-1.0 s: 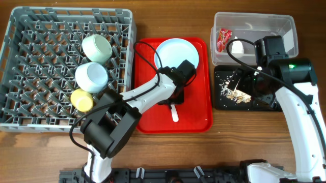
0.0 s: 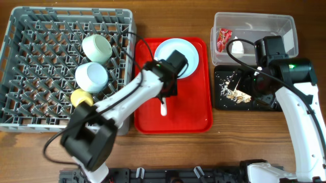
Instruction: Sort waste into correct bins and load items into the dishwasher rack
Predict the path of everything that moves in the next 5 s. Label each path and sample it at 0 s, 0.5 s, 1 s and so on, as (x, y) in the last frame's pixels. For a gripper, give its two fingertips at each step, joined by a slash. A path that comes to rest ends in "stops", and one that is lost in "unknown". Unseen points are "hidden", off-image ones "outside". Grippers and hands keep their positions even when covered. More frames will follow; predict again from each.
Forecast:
white plastic utensil: (163, 97) (124, 70) hidden hidden (124, 82) (124, 82) (124, 82) hidden (124, 82) stops
light blue plate: (176, 58) (176, 58) (176, 58) (176, 58) (176, 58) (176, 59) (162, 66) (161, 53) (135, 40) (122, 44) (122, 60)
robot's left gripper: (163, 91)/(164, 91) (114, 56)/(114, 56) (107, 62)/(125, 61) (127, 56)/(146, 57) (175, 62)/(191, 73) (175, 77)/(184, 85) (179, 81)/(179, 81) (184, 69)/(184, 69) (147, 40)/(147, 40) (123, 38)/(123, 38) (108, 49)/(123, 42)

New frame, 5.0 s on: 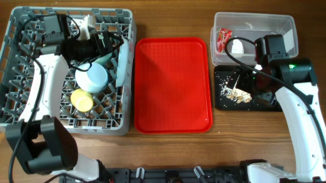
robot's left gripper: (107, 50)/(122, 43) (86, 75)/(110, 65) (80, 97)/(106, 87) (79, 106)/(107, 103) (79, 106)/(107, 103) (79, 106)/(107, 103) (79, 106)/(108, 103) (79, 106)/(108, 103) (79, 106)/(108, 103) (91, 97)/(118, 100) (86, 96)/(113, 95)
robot's right gripper: (231, 83)/(258, 94) (202, 61)/(226, 62) (215, 80)/(241, 82) (224, 89)/(251, 90) (221, 85)/(248, 87) (230, 91)/(260, 86) (231, 91)/(259, 89) (226, 95)/(253, 92) stops

